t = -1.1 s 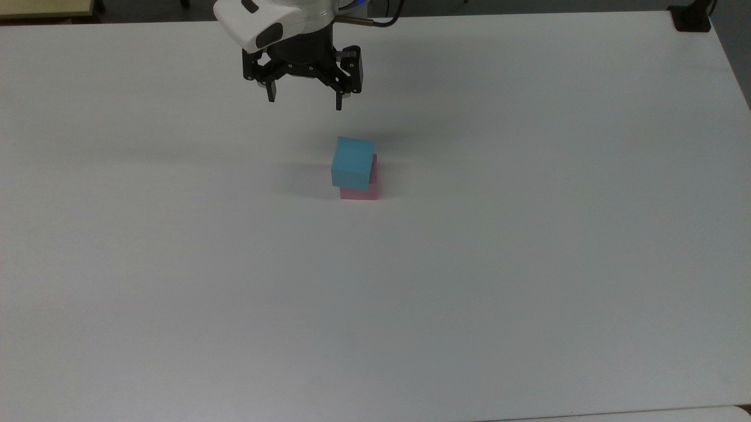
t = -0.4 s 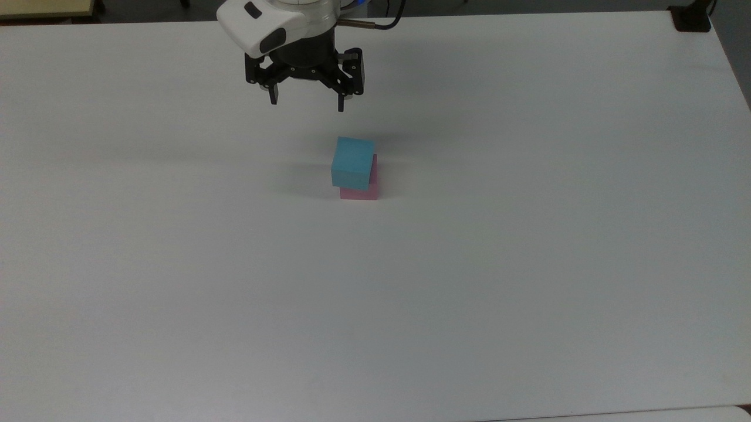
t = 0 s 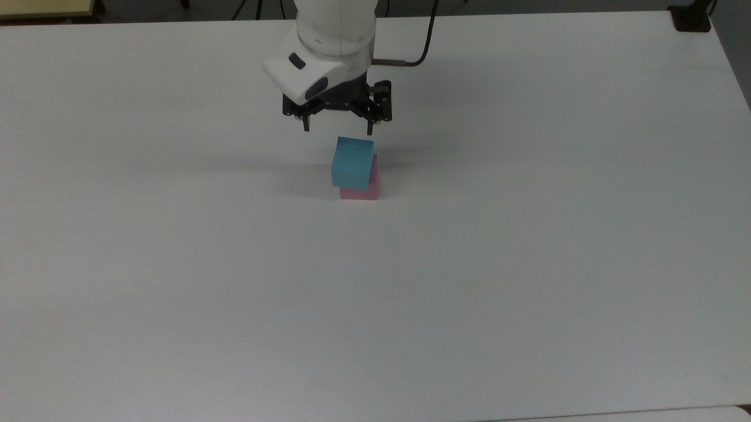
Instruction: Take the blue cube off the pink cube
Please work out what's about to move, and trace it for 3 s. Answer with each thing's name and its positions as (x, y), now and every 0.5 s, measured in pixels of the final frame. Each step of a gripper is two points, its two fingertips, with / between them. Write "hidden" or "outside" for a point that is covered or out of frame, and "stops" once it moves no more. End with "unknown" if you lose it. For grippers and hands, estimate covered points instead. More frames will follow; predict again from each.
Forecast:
blue cube: (353, 163) (353, 163) (347, 166) (308, 186) (267, 223) (264, 231) (264, 231)
gripper: (309, 127)/(366, 129) (326, 149)/(379, 152) (334, 160)/(367, 162) (299, 177)/(332, 180) (249, 219)/(284, 220) (249, 215)/(305, 217) (269, 120)/(331, 127)

